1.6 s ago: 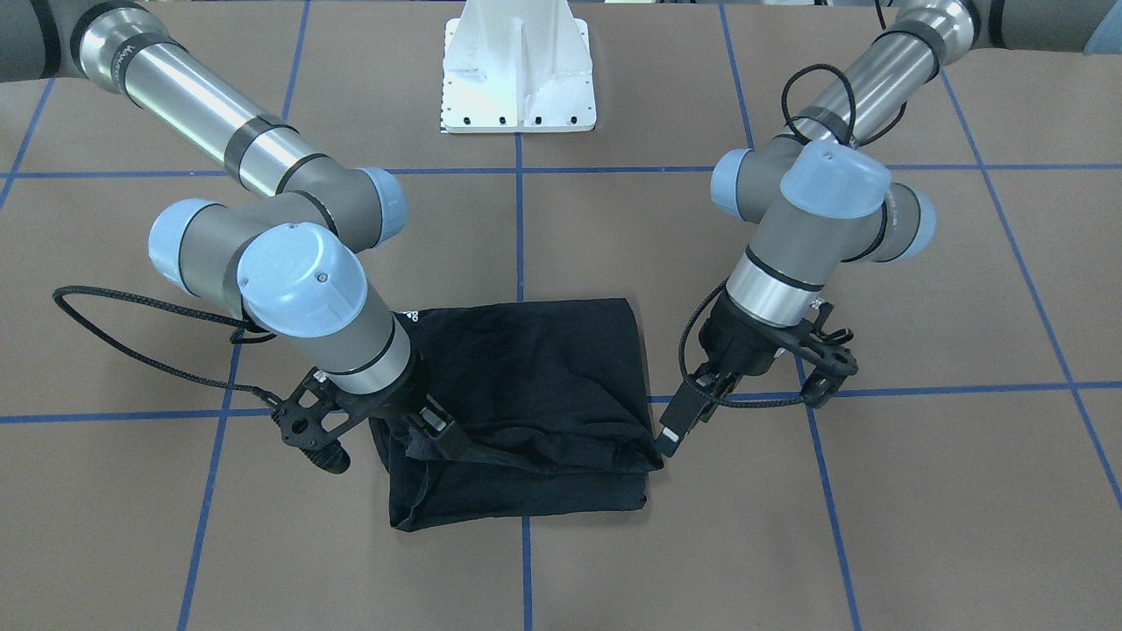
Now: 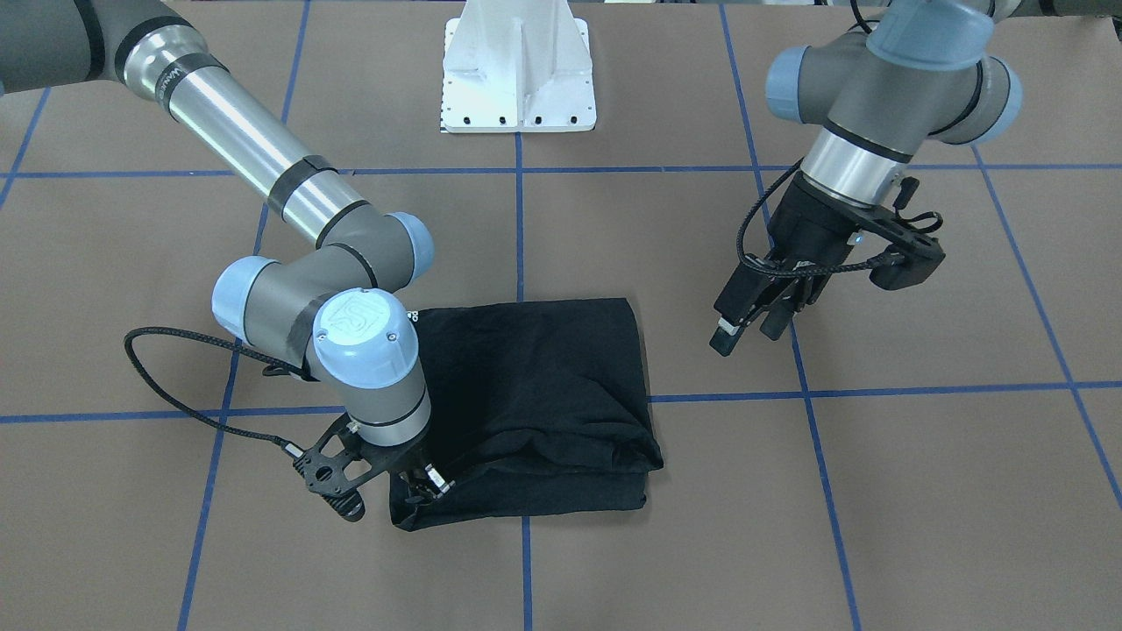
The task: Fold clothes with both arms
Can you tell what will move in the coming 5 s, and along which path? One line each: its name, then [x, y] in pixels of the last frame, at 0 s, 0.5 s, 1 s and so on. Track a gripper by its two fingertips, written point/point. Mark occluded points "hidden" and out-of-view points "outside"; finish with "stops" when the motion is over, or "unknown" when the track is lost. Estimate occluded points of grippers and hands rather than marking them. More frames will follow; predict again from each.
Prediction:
robot's left gripper: [766, 339]/[720, 352] [774, 336]/[727, 348] [818, 325]/[763, 327] [924, 298]/[859, 289] [1071, 262]/[996, 245] outside/[1091, 222] outside/[1109, 199] outside/[1112, 197] stops
robot's right gripper: [425, 478]/[425, 478] [368, 519]/[368, 519] [237, 461]/[237, 461] [82, 375]/[80, 375] outside outside outside outside stops

